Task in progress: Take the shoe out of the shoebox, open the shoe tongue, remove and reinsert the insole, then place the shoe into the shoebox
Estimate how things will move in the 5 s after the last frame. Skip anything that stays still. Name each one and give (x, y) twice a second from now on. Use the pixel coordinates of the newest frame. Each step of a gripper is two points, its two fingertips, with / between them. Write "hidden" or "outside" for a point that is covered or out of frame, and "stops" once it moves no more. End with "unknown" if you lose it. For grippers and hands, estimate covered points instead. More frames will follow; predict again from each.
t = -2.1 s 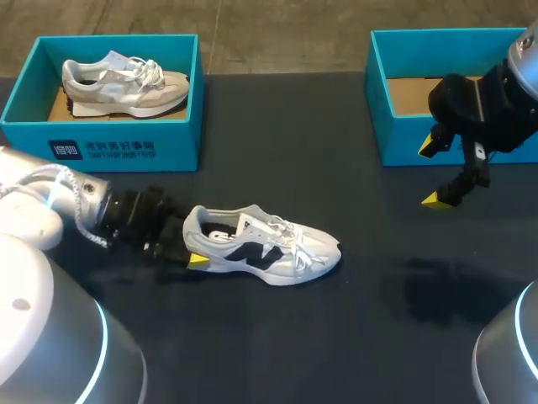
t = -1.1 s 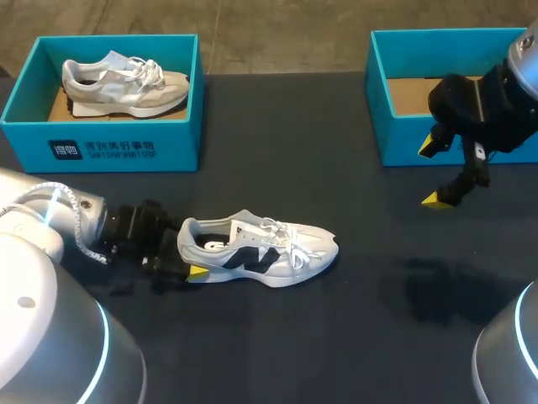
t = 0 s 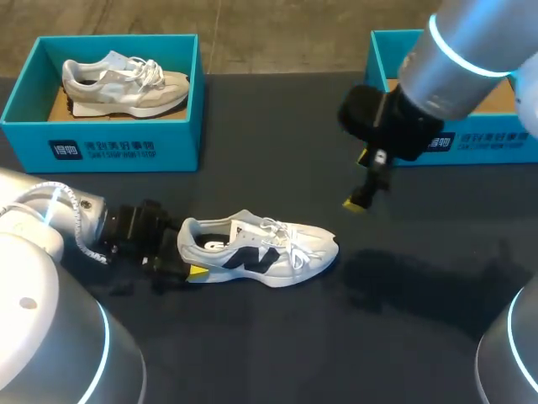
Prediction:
robot's right gripper: (354, 208)/(365, 168) (310, 196)/(337, 166) (302, 191)/(332, 165) (283, 197)/(329, 183) (262, 197)/(312, 201) (249, 211)/(295, 214) (233, 223)/(279, 223) (225, 231)/(270, 227) (229, 243)/(272, 236) (239, 239)/(282, 230) (260, 233)/(280, 229)

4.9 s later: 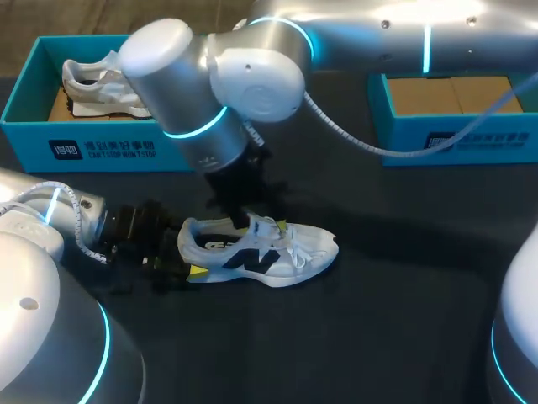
robot's right gripper: (255, 234)/(281, 229) (282, 228)/(283, 228) (301, 223)/(302, 223) (312, 237)/(314, 237) (294, 238)/(328, 234) (273, 220)/(317, 203) (236, 207)/(272, 174) (219, 221)/(230, 193) (226, 222)/(226, 222) (230, 224)/(230, 224) (230, 234)/(230, 234)

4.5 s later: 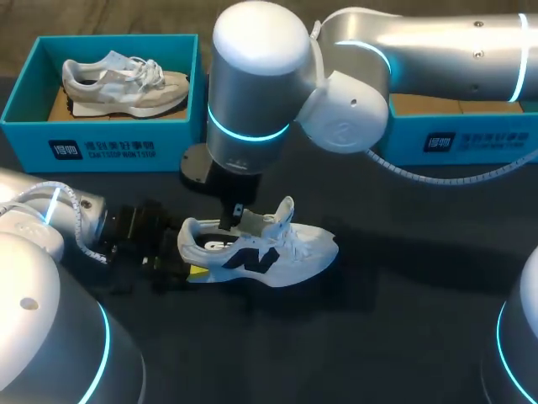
black insole with white logo: (256, 252) (256, 252) (256, 252) (256, 252) (256, 252) (256, 252) (256, 252) (256, 252) (256, 252) (253, 243) (250, 236)
robot's right gripper: (230, 224)/(230, 224) (230, 234)/(230, 234) (235, 241)/(235, 241) (235, 249)/(237, 243) (236, 250)/(242, 232) (236, 253)/(241, 234) (234, 257)/(238, 242) (231, 257)/(233, 251) (233, 249)/(233, 249) (243, 230)/(243, 229) (241, 214)/(241, 213)

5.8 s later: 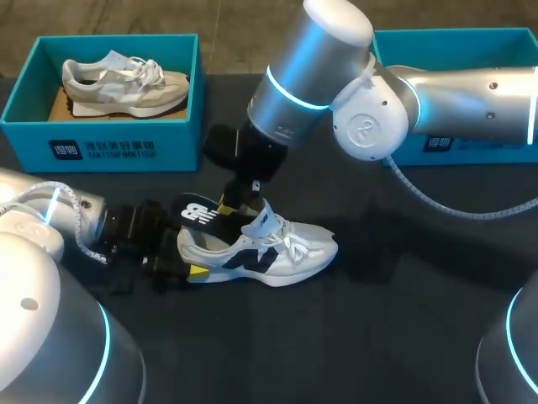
black insole with white logo: (235, 231) (235, 230) (235, 230) (233, 227) (230, 224) (228, 213) (229, 189) (230, 165) (230, 138) (229, 124) (242, 103)
robot's right gripper: (223, 212)/(223, 211) (217, 218)/(219, 204) (220, 222)/(221, 207) (212, 222)/(212, 211) (209, 220)/(209, 216) (206, 194)/(206, 193) (204, 156)/(204, 155) (212, 127)/(212, 126) (210, 104)/(211, 103) (213, 96)/(214, 95) (225, 76)/(226, 75)

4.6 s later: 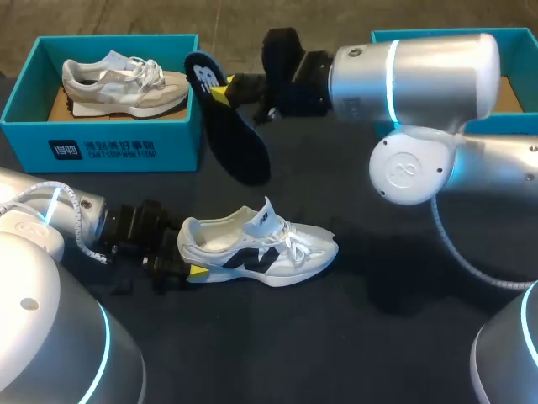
black insole with white logo: (229, 123) (245, 98) (263, 72) (282, 57) (292, 72) (316, 90) (325, 108) (329, 126) (333, 144) (334, 139) (334, 139)
robot's right gripper: (213, 92)/(214, 91) (230, 67)/(230, 67) (253, 28)/(254, 28) (266, 5)/(267, 5) (279, 9)/(279, 9) (309, 25)/(309, 25) (320, 47)/(321, 47) (322, 76)/(323, 76) (323, 91)/(323, 91) stops

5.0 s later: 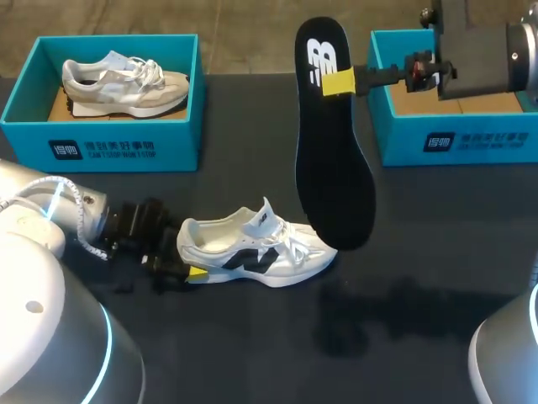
robot's left gripper: (209, 240)/(206, 272) (200, 237)/(195, 271) (194, 231)/(187, 265) (197, 223)/(189, 259) (202, 219)/(191, 255) (203, 212)/(193, 249) (206, 211)/(196, 248) (211, 209)/(202, 246) (230, 200)/(223, 236) (246, 203)/(240, 238) (248, 219)/(246, 229)

